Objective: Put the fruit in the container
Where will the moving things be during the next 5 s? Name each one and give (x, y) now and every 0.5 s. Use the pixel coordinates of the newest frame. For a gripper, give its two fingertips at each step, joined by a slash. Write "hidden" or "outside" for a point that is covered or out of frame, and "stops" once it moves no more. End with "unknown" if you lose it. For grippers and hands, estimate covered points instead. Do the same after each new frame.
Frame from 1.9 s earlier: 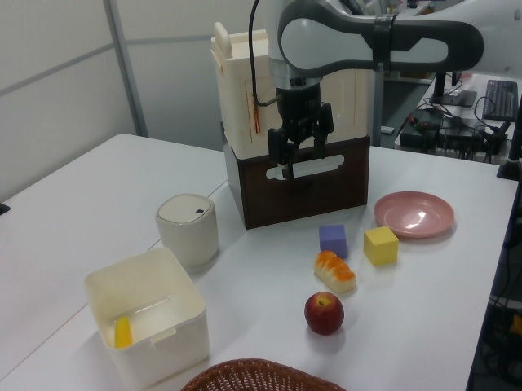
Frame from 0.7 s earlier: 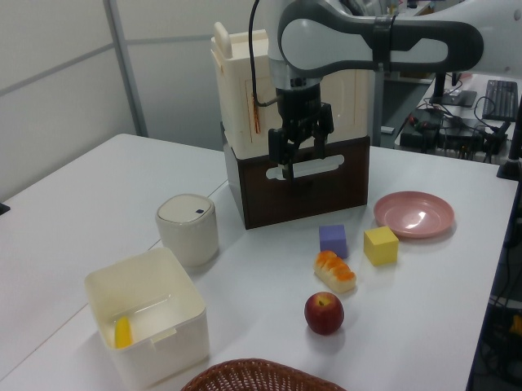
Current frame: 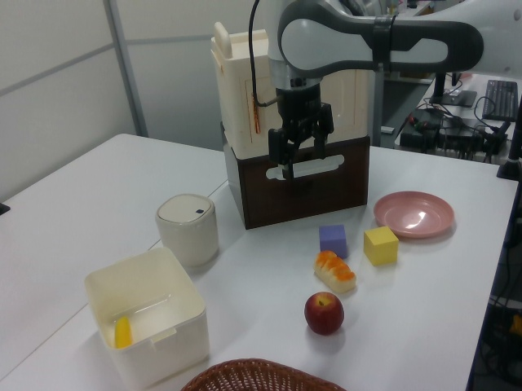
gripper: (320, 159)/(290, 178) (320, 159)/(290, 178) (320, 159)/(290, 179) (320, 159)/(290, 179) (323, 156)/(296, 176) (321, 171)/(297, 193) (310, 216)/(289, 241) (318, 256)/(300, 284) (320, 284)/(305, 314) (323, 297)/(309, 329) (325, 296)/(312, 328)

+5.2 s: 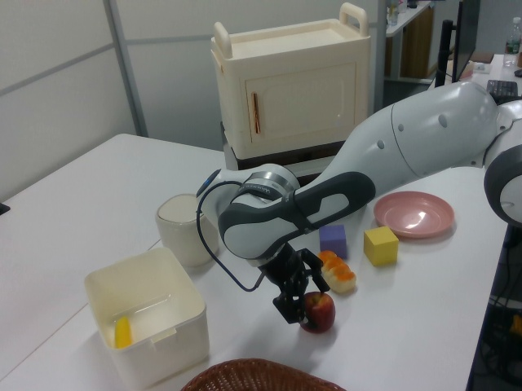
red apple: (316, 312) (316, 312) (316, 312) (315, 313) (308, 305) (280, 265) (232, 256) (204, 260) (186, 265) (151, 333) (164, 326)
yellow banana: (123, 338) (123, 338) (123, 338) (123, 338) (123, 338) (123, 338) (123, 338) (123, 338) (123, 338) (121, 331) (134, 332)
gripper: (327, 293)/(315, 326) (328, 290)/(316, 324) (330, 287)/(319, 321) (331, 296)/(321, 331) (328, 298)/(320, 326) (298, 254)/(287, 281) (251, 247)/(234, 275) (225, 250)/(206, 279) (202, 255)/(183, 283) (197, 267)/(172, 301) (225, 237)/(198, 269)

